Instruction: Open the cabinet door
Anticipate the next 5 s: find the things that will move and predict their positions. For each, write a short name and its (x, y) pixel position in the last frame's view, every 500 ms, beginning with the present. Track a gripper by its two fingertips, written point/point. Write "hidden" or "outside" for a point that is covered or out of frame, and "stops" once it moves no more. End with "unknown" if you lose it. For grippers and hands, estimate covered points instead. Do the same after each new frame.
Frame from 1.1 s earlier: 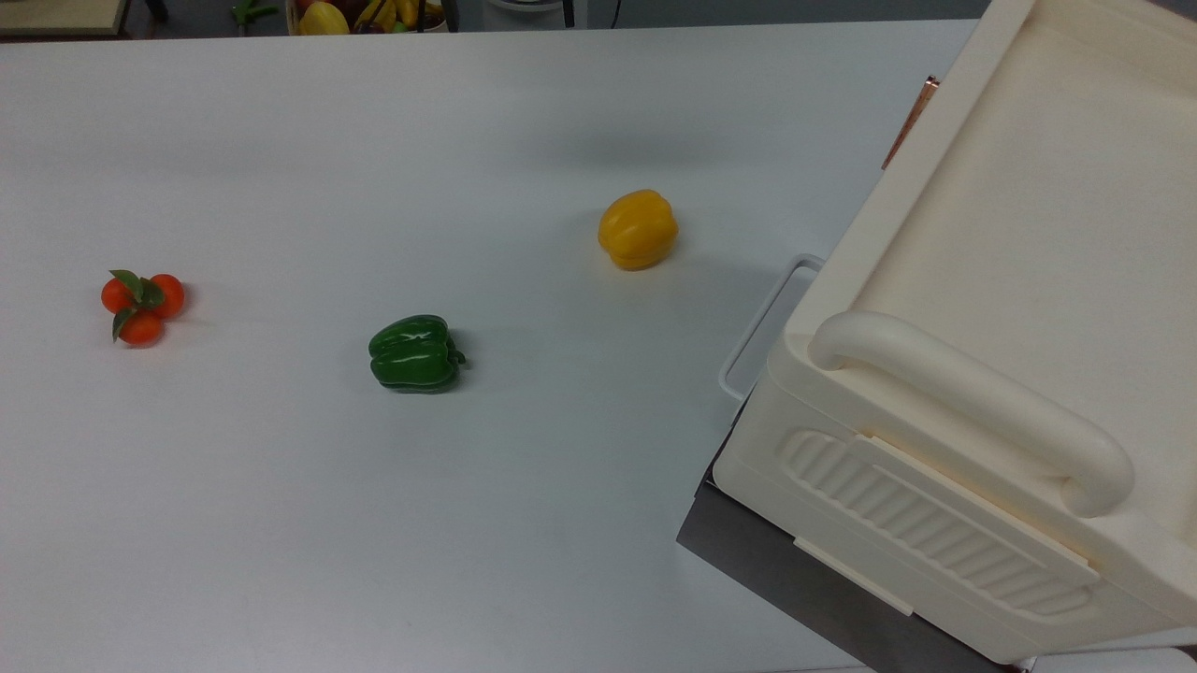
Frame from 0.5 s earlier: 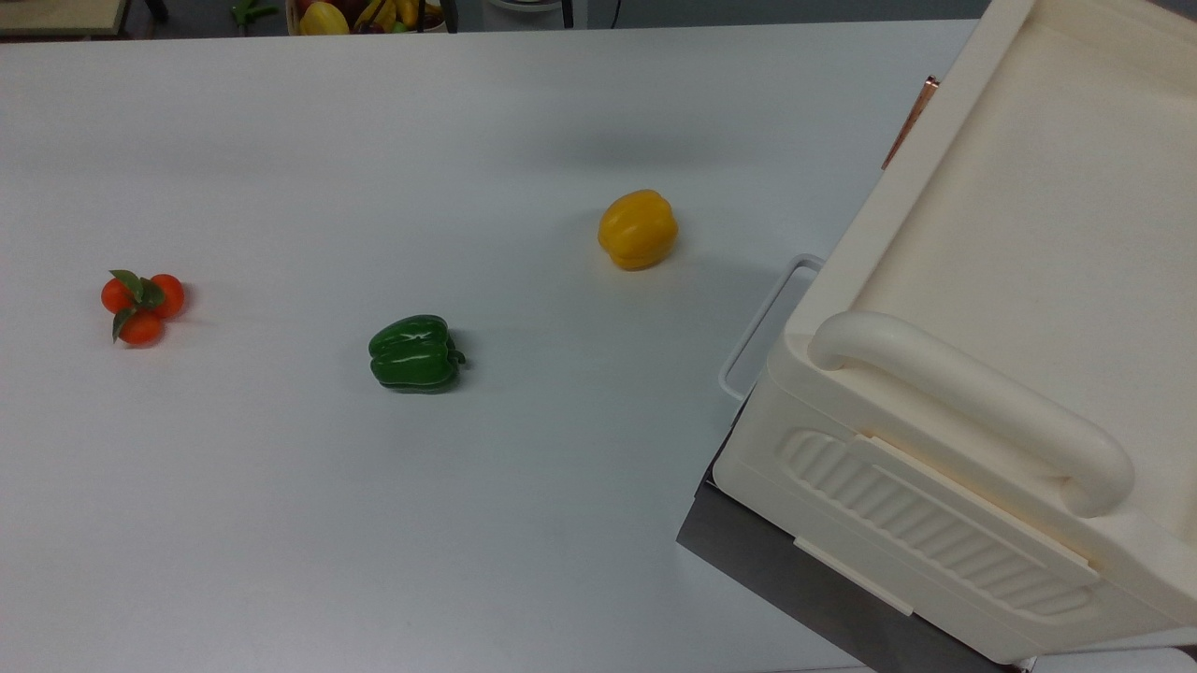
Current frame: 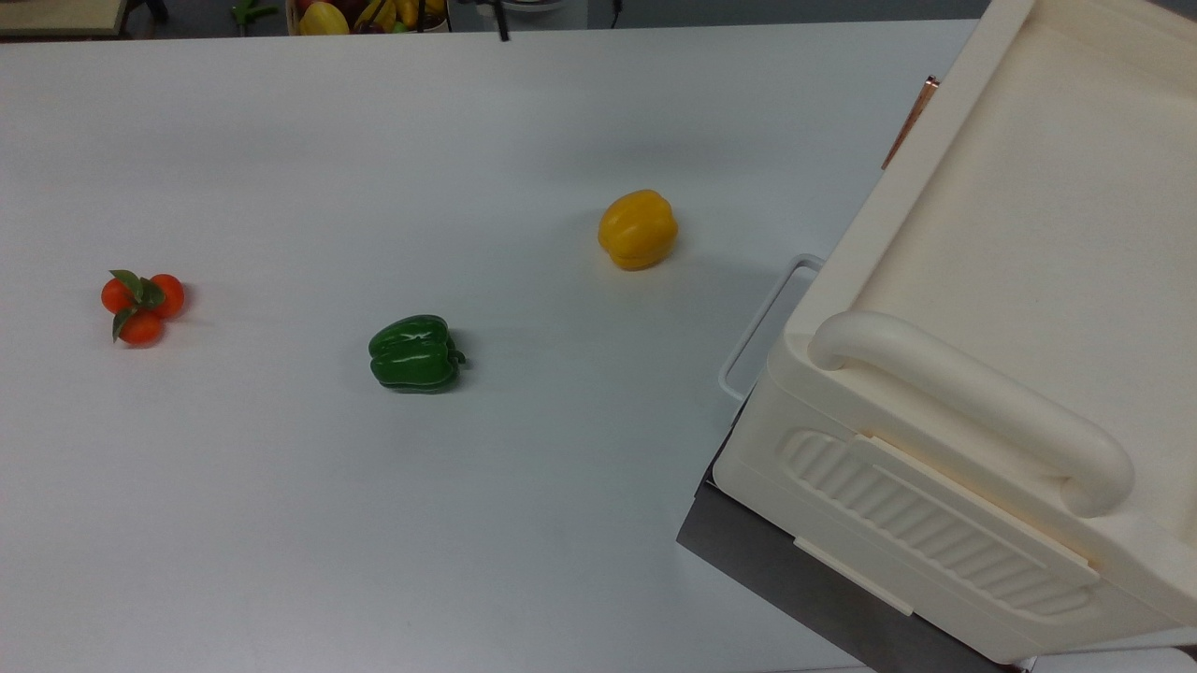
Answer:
cream cabinet door with copper handle: (872, 228) (872, 228) (872, 228) (872, 228) (872, 228) (872, 228) (872, 228) (871, 228) (858, 222) (829, 216) (787, 213)
gripper: (509, 34)/(611, 10) (611, 28)/outside (738, 36)/(780, 7) (820, 67)/(853, 42) (870, 107)/(901, 81) (911, 111)/(939, 86) (916, 114)/(932, 99) (917, 113)/(927, 104) (898, 106)/(908, 97) (852, 90)/(864, 82) (778, 78)/(790, 69)

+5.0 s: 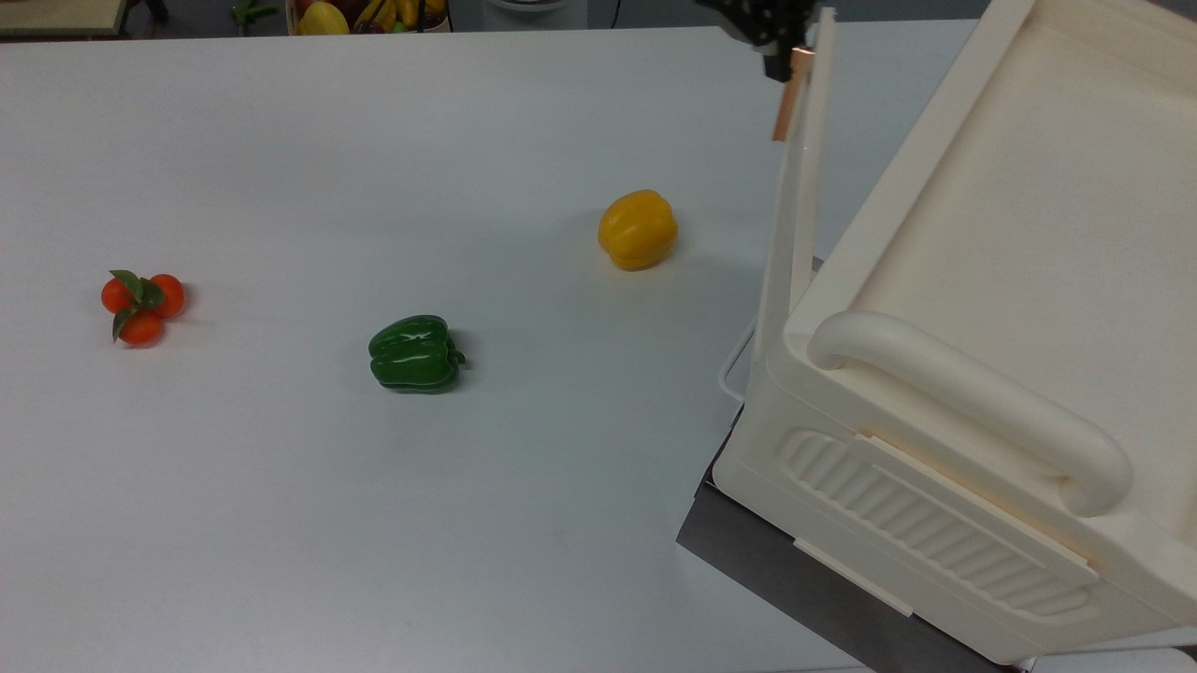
cream cabinet door with copper handle: (791, 211) (731, 234) (687, 248) (686, 246) (690, 243) (687, 245) (686, 245) (669, 254) (644, 272) (625, 289) (622, 292)
gripper: (787, 78)/(799, 70) (646, 107)/(652, 104) (547, 153)/(557, 150) (478, 202)/(491, 199) (428, 192)/(446, 189) (537, 95)/(551, 90) (614, 91)/(616, 90) (571, 127)/(576, 125) (506, 146)/(512, 145) (452, 159)/(475, 152) (423, 75)/(524, 40)

